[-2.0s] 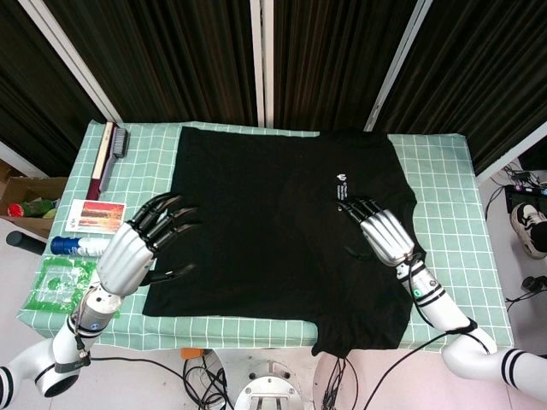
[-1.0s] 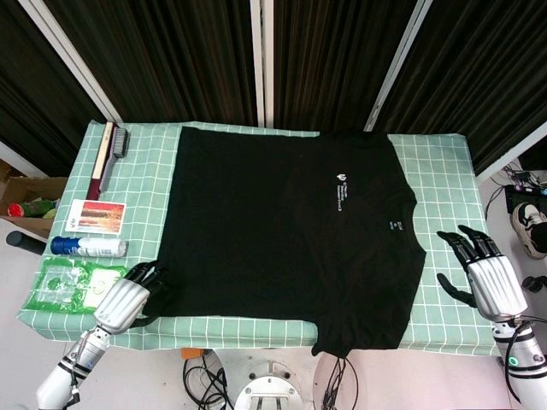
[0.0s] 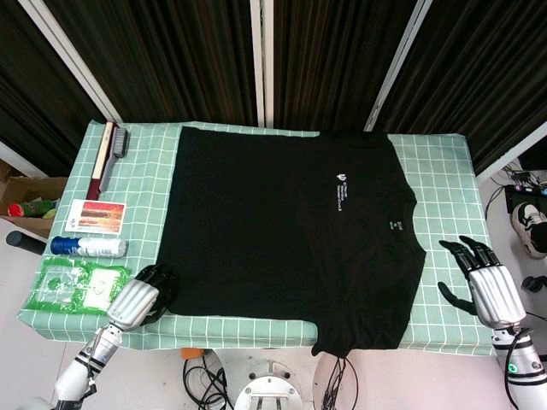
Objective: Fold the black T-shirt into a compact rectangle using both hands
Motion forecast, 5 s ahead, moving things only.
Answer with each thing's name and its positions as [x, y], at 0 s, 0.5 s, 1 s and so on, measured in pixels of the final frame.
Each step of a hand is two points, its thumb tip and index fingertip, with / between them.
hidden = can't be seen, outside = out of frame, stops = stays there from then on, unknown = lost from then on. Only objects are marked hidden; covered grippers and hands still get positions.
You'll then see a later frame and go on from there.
black T-shirt: [291, 231] [292, 231] [292, 231] [293, 235] [297, 252] [298, 266] [298, 247] [297, 233] [297, 226] stops
left robot hand: [168, 302]/[176, 279] [169, 302]/[177, 280] [169, 300]/[176, 281] [163, 305]/[169, 288] [141, 329]/[141, 314] [134, 337]/[136, 321] [152, 269]/[154, 254] [160, 216]/[162, 204] [159, 196]/[161, 179] [157, 189]/[159, 158] [145, 223]/[148, 193]
right robot hand: [439, 283]/[439, 242] [425, 316]/[419, 291] [410, 315]/[406, 296] [405, 314]/[402, 298] [434, 340]/[430, 319] [446, 352]/[442, 329] [430, 284]/[425, 263] [417, 240]/[414, 221] [411, 223]/[408, 204] [401, 210]/[397, 184] [396, 207]/[390, 168]

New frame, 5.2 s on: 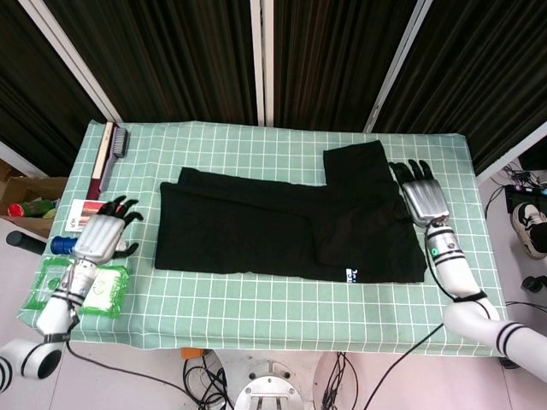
black T-shirt: [297, 225] [297, 225] [297, 225] [297, 225] [297, 225] [297, 228] [296, 243] [293, 263] [292, 268] stops
left robot hand: [138, 244]/[143, 219] [151, 279]/[157, 249] [168, 270]/[174, 242] [176, 265]/[182, 242] [178, 264]/[183, 244] [173, 267]/[177, 248] [162, 285]/[165, 265] [155, 307]/[157, 278] [145, 295]/[144, 256] [134, 284]/[132, 244] [127, 283]/[123, 244]
right robot hand: [396, 208]/[389, 163] [439, 259]/[439, 207] [441, 259]/[441, 211] [438, 272]/[435, 231] [425, 284]/[420, 252] [417, 279]/[414, 258] [428, 292]/[424, 275] [432, 316]/[425, 283] [414, 276]/[404, 237] [377, 211]/[367, 185] [353, 190]/[344, 170]

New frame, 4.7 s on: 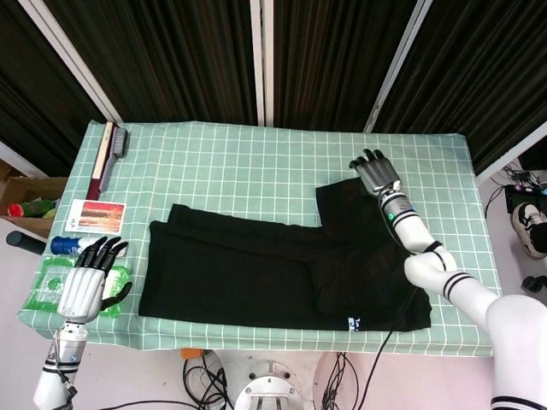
black T-shirt: [291, 268] [291, 268] [291, 268] [285, 273] [282, 276] stops
right robot hand: [359, 190]/[350, 166] [349, 190]/[341, 173] [346, 191]/[340, 175] [354, 240]/[346, 216] [350, 278]/[349, 259] [376, 283]/[371, 245] [381, 264]/[373, 238] [386, 259]/[378, 237] [389, 275]/[381, 255] [398, 279]/[390, 255] [386, 276]/[379, 250]

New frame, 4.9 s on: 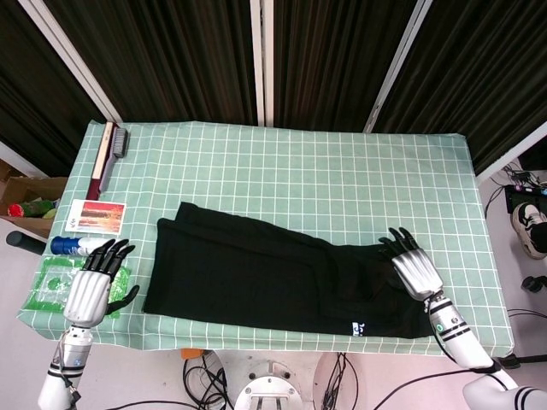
black T-shirt: [285, 278] [285, 278] [285, 278] [285, 278] [285, 278] [285, 278] [285, 278] [286, 279] [286, 279] [282, 276] [254, 262]
left robot hand: [138, 285]/[135, 246] [136, 285]/[134, 246] [139, 286]/[137, 247] [139, 277]/[142, 239] [142, 258]/[154, 227] [145, 257]/[162, 222] [161, 261]/[179, 228] [174, 267]/[190, 236] [177, 267]/[191, 243] [170, 257]/[185, 235] [143, 232]/[152, 206]
right robot hand: [386, 277]/[379, 249] [386, 273]/[379, 252] [401, 293]/[394, 267] [417, 310]/[408, 271] [436, 274]/[432, 224] [441, 262]/[442, 209] [443, 265]/[446, 212] [445, 269]/[449, 216] [445, 271]/[451, 218] [445, 268]/[454, 217] [446, 265]/[456, 214]

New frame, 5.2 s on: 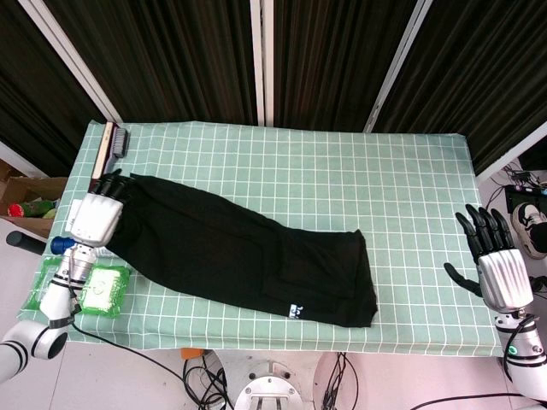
black T-shirt: [237, 255] [205, 244] [237, 251] [264, 257] [264, 258] [265, 259] [267, 260] [267, 260] [267, 260] [276, 257] [276, 257]
left robot hand: [128, 219]/[133, 191] [99, 210]/[104, 181] [191, 234]/[201, 211] [286, 259]/[296, 243] [312, 261]/[322, 245] [326, 266]/[341, 238] [237, 240]/[253, 184] [169, 265]/[176, 214] [163, 268]/[166, 218] [166, 264]/[168, 214] [159, 266]/[159, 215]
right robot hand: [445, 264]/[456, 214] [450, 266]/[465, 215] [462, 264]/[481, 213] [472, 264]/[495, 213] [471, 264]/[494, 213] [470, 266]/[493, 214] [432, 267]/[430, 226] [318, 261]/[298, 237] [295, 255]/[279, 236] [346, 256]/[332, 228] [356, 280]/[333, 249]

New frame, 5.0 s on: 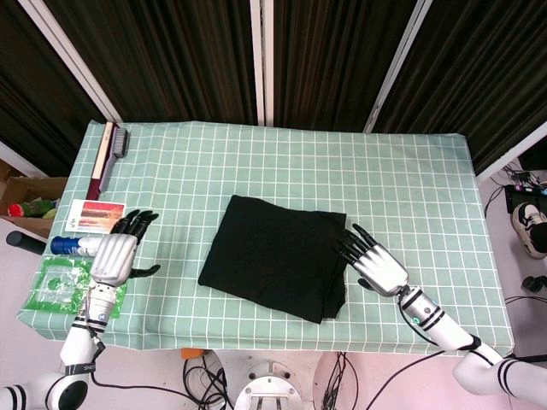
black T-shirt: [276, 257] [276, 257] [285, 258] [320, 258] [310, 253] [307, 255] stops
left robot hand: [159, 266]/[159, 215] [155, 265]/[152, 215] [154, 265]/[150, 214] [156, 264]/[153, 212] [154, 266]/[151, 214] [150, 269]/[146, 217] [145, 268]/[138, 217] [143, 268]/[137, 217] [142, 269]/[135, 218] [139, 270]/[131, 218] [137, 270]/[128, 219]
right robot hand: [356, 280]/[333, 249] [341, 274]/[326, 256] [335, 271]/[324, 257] [364, 265]/[353, 251] [316, 260]/[307, 248] [291, 257]/[283, 246] [288, 255]/[274, 235] [316, 262]/[299, 241] [309, 270]/[291, 255] [282, 267]/[263, 254] [279, 257]/[260, 239]

